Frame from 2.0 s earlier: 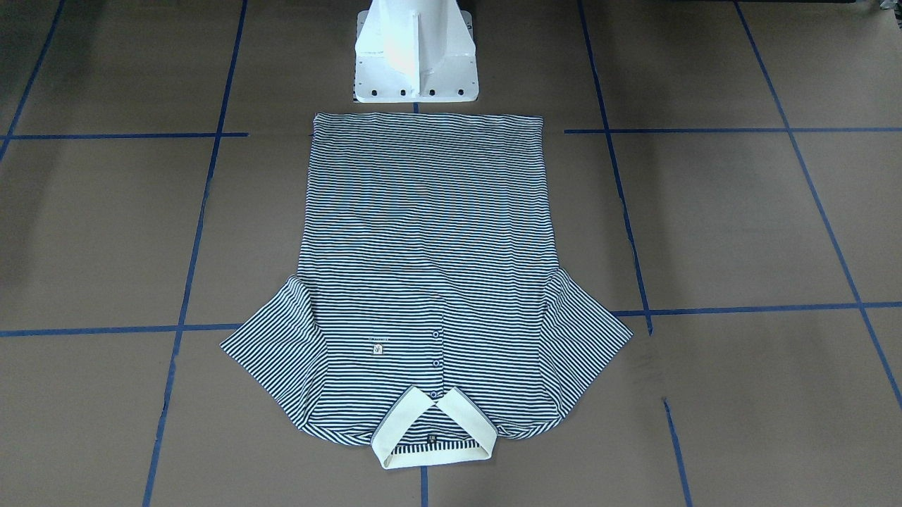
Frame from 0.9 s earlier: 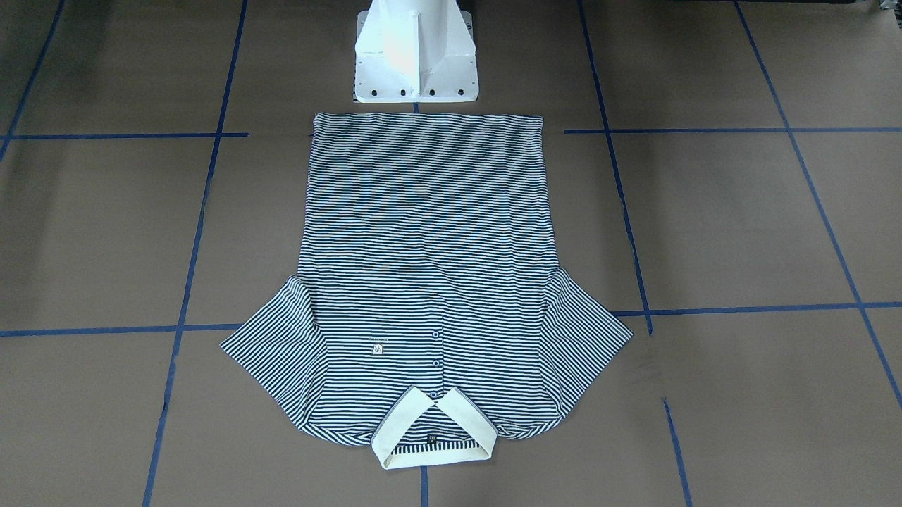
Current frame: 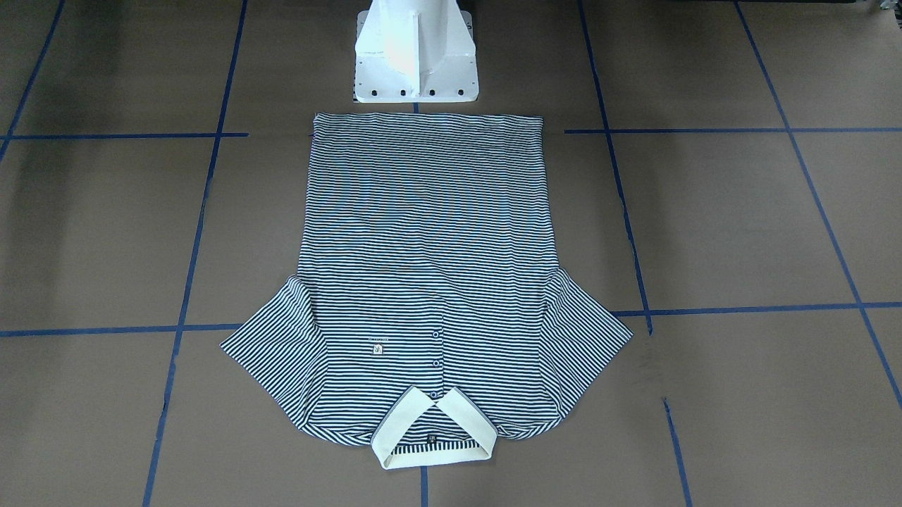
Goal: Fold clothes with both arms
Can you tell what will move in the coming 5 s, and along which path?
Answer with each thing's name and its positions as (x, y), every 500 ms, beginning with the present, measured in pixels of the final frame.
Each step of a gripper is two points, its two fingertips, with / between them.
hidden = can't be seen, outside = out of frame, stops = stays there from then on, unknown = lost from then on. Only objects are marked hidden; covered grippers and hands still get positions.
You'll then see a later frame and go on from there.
robot's right gripper: outside (33, 309)/outside (202, 342)/(154, 344) (232, 347)/(194, 346) (241, 346)/(206, 345) (243, 345)/(210, 344) (243, 344)/(215, 343) (238, 346)/(238, 346) (280, 350)/(279, 350) (353, 351)/(353, 351) (378, 346)/(377, 346)

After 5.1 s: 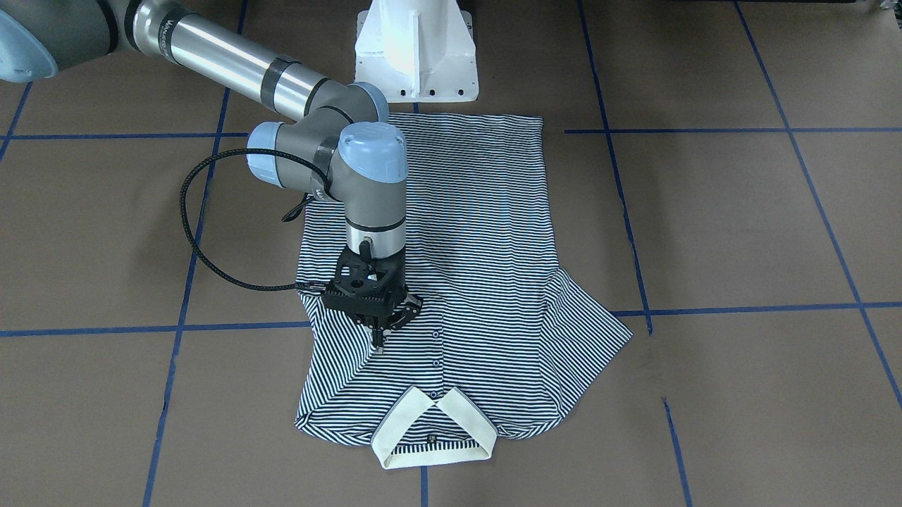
robot's left gripper: outside outside outside (812, 314)/(759, 292) (684, 336)/(647, 329) (649, 342)/(617, 340) (639, 340)/(612, 339) (637, 338)/(610, 338) (636, 340)/(614, 340) (629, 342)/(620, 341) (636, 341)/(616, 340)
robot's right gripper: (381, 344)/(379, 344) (404, 346)/(365, 343) (346, 374)/(281, 378) (166, 386)/(93, 402) (65, 370)/outside stops

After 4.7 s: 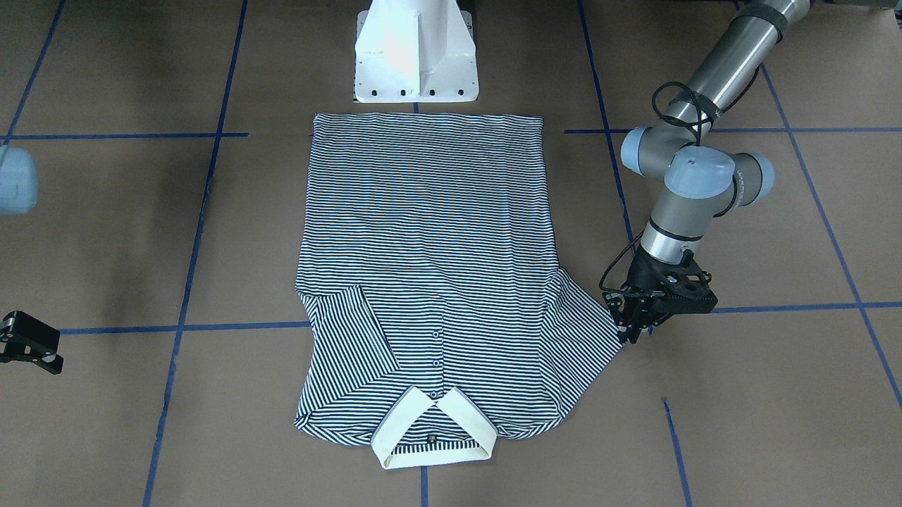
robot's left gripper: (629, 342)/(620, 341) (638, 341)/(617, 340) (639, 341)/(618, 340) (638, 340)/(617, 339) (635, 339)/(615, 338) (621, 338)/(620, 338) (586, 324)/(585, 324) (525, 316)/(524, 316) (499, 332)/(498, 332) (495, 324)/(469, 326) (515, 279)/(461, 275)
robot's right gripper: (58, 368)/outside (58, 368)/outside (58, 368)/outside (58, 368)/outside (57, 368)/outside (57, 367)/outside (57, 366)/outside (57, 366)/outside (59, 366)/outside (64, 362)/outside (163, 296)/(100, 310)

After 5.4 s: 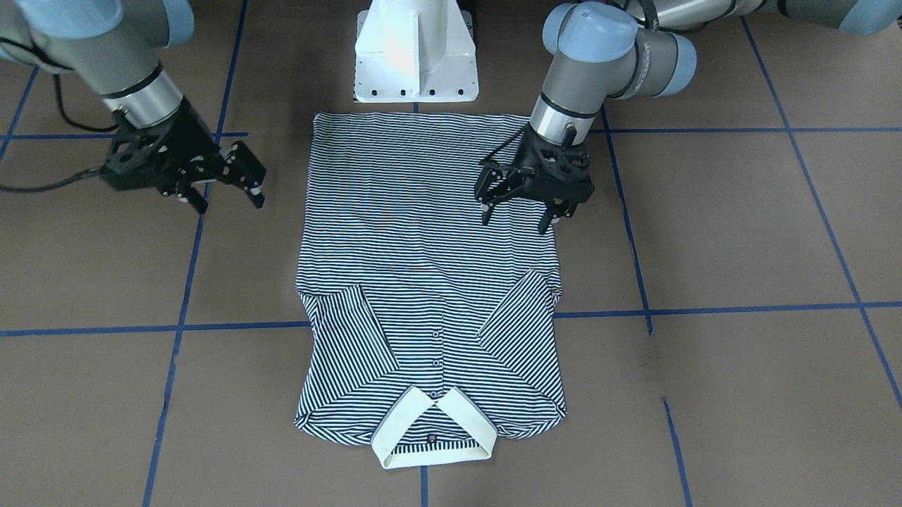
robot's left gripper: (538, 231)/(487, 221) (549, 172)/(502, 161) (544, 134)/(508, 132) (548, 128)/(519, 128) (548, 128)/(521, 129) (541, 128)/(525, 129) (538, 127)/(526, 127) (536, 125)/(525, 125) (541, 125)/(524, 125) stops
robot's right gripper: (261, 205)/(208, 211) (317, 137)/(276, 135) (332, 115)/(292, 112) stops

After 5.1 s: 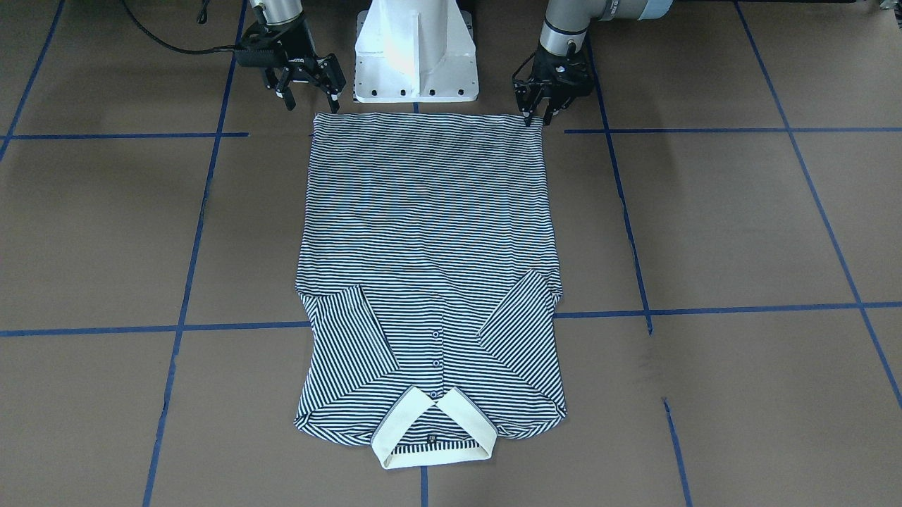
striped polo shirt: (430, 287) (430, 287) (430, 287) (430, 287) (430, 287) (430, 287) (430, 287) (429, 272) (427, 254) (426, 236) (429, 273)
robot's left gripper: (544, 125)/(526, 126) (541, 124)/(526, 125) (532, 123)/(531, 123) (528, 121)/(526, 121) (526, 120)/(524, 120) (525, 120)/(524, 120) (525, 119)/(523, 119) (522, 74)/(521, 74) (521, 19)/(519, 19) (545, 93)/(543, 93) (559, 198)/(557, 198)
robot's right gripper: (336, 112)/(296, 110) (336, 112)/(296, 110) (336, 112)/(296, 110) (336, 114)/(297, 113) (331, 119)/(307, 118) (329, 121)/(312, 120) (325, 120)/(324, 120) (316, 94)/(315, 94) (285, 24)/(284, 24) (292, 70)/(291, 70) (280, 196)/(279, 196)

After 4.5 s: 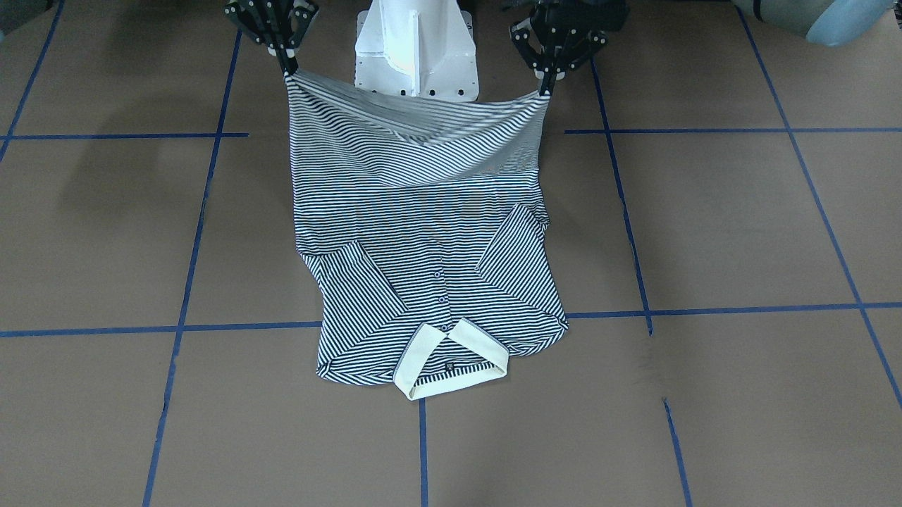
striped polo shirt: (426, 235) (429, 275) (431, 293) stops
robot's left gripper: (546, 99)/(543, 99) (560, 203)/(558, 204) (567, 285)/(565, 286) (573, 318)/(571, 318) (587, 316)/(572, 314) (613, 284)/(561, 273) (585, 224)/(542, 218) (554, 211)/(534, 210) (546, 204)/(527, 203) (546, 204)/(528, 203) (542, 206)/(536, 205)
robot's right gripper: (291, 75)/(290, 75) (280, 203)/(279, 203) (308, 323)/(307, 322) (309, 361)/(308, 361) (307, 366)/(287, 361) (269, 371)/(211, 368) (253, 369)/(193, 368) stops

